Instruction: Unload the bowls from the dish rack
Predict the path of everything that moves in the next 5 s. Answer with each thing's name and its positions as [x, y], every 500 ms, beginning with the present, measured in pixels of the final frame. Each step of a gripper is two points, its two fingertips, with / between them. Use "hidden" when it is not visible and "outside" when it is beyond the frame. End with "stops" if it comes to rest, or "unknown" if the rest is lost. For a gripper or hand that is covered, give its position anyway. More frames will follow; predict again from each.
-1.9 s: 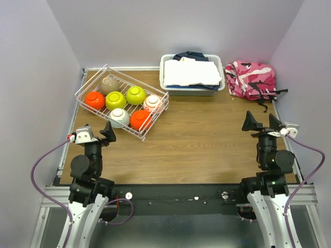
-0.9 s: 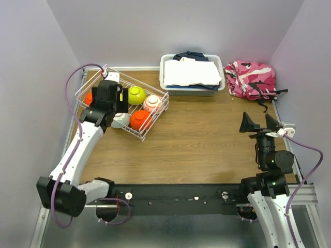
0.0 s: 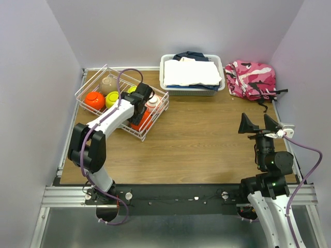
robot's left gripper: [114, 113]/[129, 122] [116, 110]/[130, 120] [115, 107]/[128, 118] [115, 108]/[128, 116] [116, 103]/[133, 105] [116, 102]/[133, 102] [114, 105]/[130, 105] [115, 96]/[130, 87] [124, 99]/[133, 86] [126, 102]/[133, 88] [128, 103]/[135, 90]

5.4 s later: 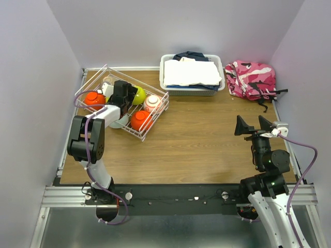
lime green bowl: [136, 96] [136, 95] [136, 95] [136, 96] [136, 97] [136, 98] [136, 98] [136, 97] [135, 98] [133, 98] [128, 94]
robot's left gripper: [128, 103]/[135, 89] [128, 102]/[134, 89] [128, 102]/[134, 89] [128, 106]/[134, 92] [128, 107]/[134, 93] [128, 106]/[134, 92] [129, 106]/[134, 93] [128, 105]/[133, 93] [127, 105]/[132, 94] [124, 106]/[130, 95] [117, 101]/[126, 92]

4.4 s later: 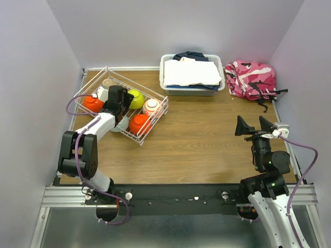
lime green bowl: [134, 99] [129, 95] [132, 91] [157, 97] [177, 111] [183, 120] [186, 127] [188, 130] [192, 128] [208, 116] [221, 112]
robot's left gripper: [125, 105]/[131, 95] [119, 102]/[127, 94] [116, 91]/[129, 87] [145, 90]/[158, 96] [170, 107]/[178, 119] [186, 124]/[189, 135] [191, 131]/[192, 140] [191, 131]/[191, 140] [189, 130]/[191, 141] [186, 130]/[195, 146] [156, 104]/[173, 113]
robot's right gripper: [239, 115]/[259, 115] [238, 115]/[258, 115] [233, 111]/[253, 111] [223, 105]/[240, 109] [212, 100]/[229, 105] [199, 111]/[214, 115] [188, 125]/[202, 127] [194, 131]/[197, 132] [197, 129]/[198, 129] [218, 117]/[218, 117] [232, 116]/[232, 116]

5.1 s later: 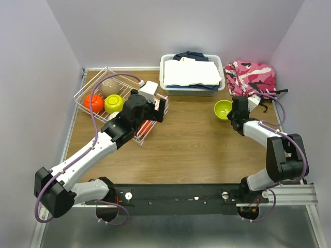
pale blue-white bowl: [118, 121] hidden hidden hidden hidden [125, 114] [126, 112] [124, 112] [126, 111] [129, 111] [129, 111]
lime green bowl: [115, 104] [115, 104] [115, 104] [115, 104] hidden hidden [130, 92] stops
robot's left gripper: [146, 102]/[164, 108] [132, 106]/[151, 108] [128, 110]/[146, 110] [122, 120]/[139, 116] [110, 118]/[126, 112] [117, 112]/[133, 106] [125, 105]/[141, 99] [113, 112]/[126, 102] [113, 109]/[124, 100] [120, 108]/[132, 99] [114, 108]/[127, 100]
robot's right gripper: [234, 114]/[234, 114] [229, 114]/[238, 121] [231, 104]/[245, 113] [226, 105]/[240, 113] [223, 108]/[237, 115] [224, 108]/[238, 115] [224, 109]/[238, 116] [222, 110]/[236, 116] [221, 112]/[234, 117] stops

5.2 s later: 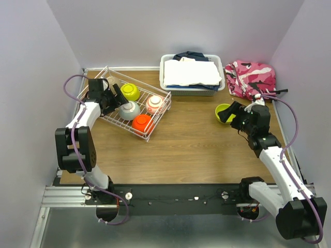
pale blue-white bowl: [129, 111] [130, 111] [130, 111] [131, 111] [132, 110] [129, 110] [124, 109] [131, 106] [154, 107] [175, 112] [187, 128]
robot's left gripper: [115, 109]/[127, 101] [117, 111]/[129, 104] [119, 112]/[130, 104] [121, 113]/[131, 104] [123, 113]/[133, 105] [120, 111]/[129, 104] [113, 109]/[123, 103] [116, 101]/[130, 99] [134, 92]/[148, 98] [171, 109]/[178, 121] [188, 128]/[190, 137]
robot's right gripper: [219, 113]/[233, 118] [219, 113]/[233, 119] [219, 113]/[232, 119] [218, 113]/[231, 119] [218, 113]/[231, 119] [218, 114]/[230, 119] [217, 114]/[230, 119] [217, 111]/[230, 116] [215, 111]/[228, 116] [211, 110]/[223, 115] [206, 112]/[218, 117]

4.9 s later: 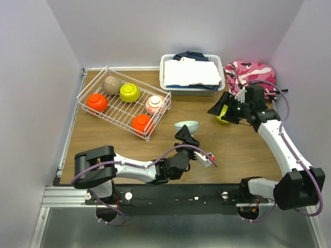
pale blue-white bowl: [186, 128] [189, 129] [189, 132] [190, 135] [190, 132] [197, 110] [196, 110] [196, 113] stops
robot's left gripper: [186, 126]/[188, 136] [189, 130]/[191, 138] [189, 132]/[190, 140] [191, 136]/[191, 144] [186, 134]/[188, 144] [184, 135]/[190, 148] [173, 122]/[187, 134] [140, 98]/[159, 103] [128, 104]/[146, 103] [130, 109]/[147, 107] [134, 108]/[148, 102]
robot's right gripper: [208, 112]/[221, 118] [195, 118]/[208, 122] [195, 129]/[204, 129] [198, 135]/[198, 135] [199, 131]/[199, 131] [206, 110]/[206, 110] [206, 109]/[206, 109] [205, 114]/[205, 114] [200, 111]/[210, 113] [205, 99]/[219, 102] [207, 106]/[221, 108]

